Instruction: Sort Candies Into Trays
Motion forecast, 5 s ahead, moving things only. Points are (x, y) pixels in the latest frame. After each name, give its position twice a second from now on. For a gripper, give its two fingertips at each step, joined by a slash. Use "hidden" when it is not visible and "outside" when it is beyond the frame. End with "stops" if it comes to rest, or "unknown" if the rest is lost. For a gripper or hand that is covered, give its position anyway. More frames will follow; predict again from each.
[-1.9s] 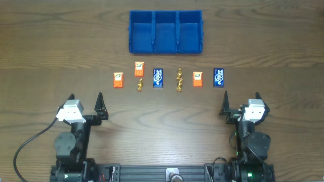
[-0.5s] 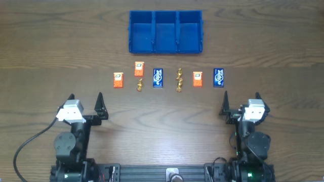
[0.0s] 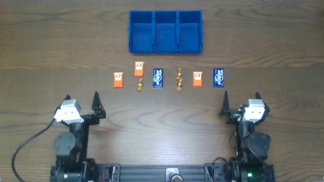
orange Tic Tac box: (118, 80) (118, 80) (118, 80) (118, 80) (118, 80) (117, 78) (128, 61) (139, 43) (144, 36) stops
robot's left gripper: (69, 97)/(95, 93) (89, 65)/(115, 65) (105, 76)/(128, 76) (108, 79)/(128, 79) (112, 79)/(123, 79) (114, 75)/(122, 76) (125, 13)/(134, 14) (135, 21)/(143, 22) (122, 12)/(149, 12) (127, 62)/(150, 62) (127, 69)/(148, 69)

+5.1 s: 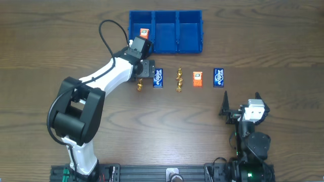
robot's left gripper: (127, 69)/(148, 70) (132, 70)/(144, 70) (134, 69)/(141, 69) (131, 20)/(139, 20) (135, 26)/(144, 25) (136, 24)/(160, 24) (187, 60)/(211, 63) (187, 78)/(209, 78) (185, 79)/(205, 79) (187, 79)/(205, 81) (191, 80)/(200, 81)

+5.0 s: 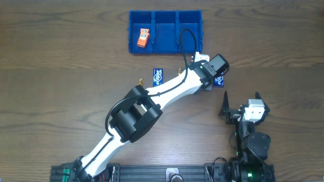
robot's left gripper: (191, 80)/(200, 81) (198, 63)/(205, 64) (139, 11)/(148, 10) (138, 26)/(146, 26) (135, 27)/(143, 26) (127, 21)/(150, 19) (72, 26)/(107, 23) (56, 79)/(87, 77) (75, 93)/(101, 93) stops

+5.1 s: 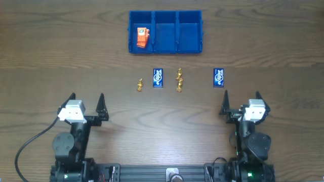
robot's right gripper: (229, 89)/(257, 91) (228, 52)/(258, 54) (207, 76)/(230, 77) (209, 76)/(231, 78) (210, 77)/(228, 79) (216, 76)/(222, 77) (190, 24)/(198, 24) (159, 23)/(167, 23) (161, 19)/(169, 19) (154, 20)/(178, 20) (152, 59)/(177, 58)

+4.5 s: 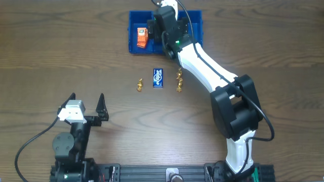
blue Eclipse mint tin: (158, 78) (158, 78) (158, 78) (158, 78) (159, 77) hidden hidden hidden hidden (171, 28) (171, 28)
robot's right gripper: (153, 19)/(178, 18) (152, 56)/(178, 55) (150, 74)/(172, 73) (151, 75)/(169, 74) (156, 75)/(163, 74) (157, 75)/(164, 74) (158, 2)/(167, 3) (164, 11)/(171, 11) (156, 12)/(180, 12) (134, 67)/(160, 63) (129, 81)/(151, 78)

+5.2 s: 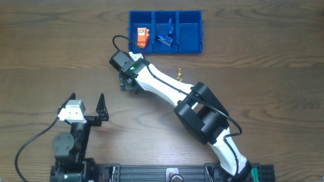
gold-wrapped candy: hidden hidden hidden hidden (191, 46) hidden hidden (184, 47) (184, 47) hidden hidden
robot's right gripper: (128, 80)/(151, 78) (136, 81)/(145, 81) (144, 75)/(147, 75) (198, 17)/(201, 18) (186, 21)/(204, 24) (175, 48)/(200, 48) (172, 83)/(195, 83) (173, 80)/(189, 81) (173, 82)/(185, 82) (178, 81)/(179, 82) (182, 51)/(184, 51)

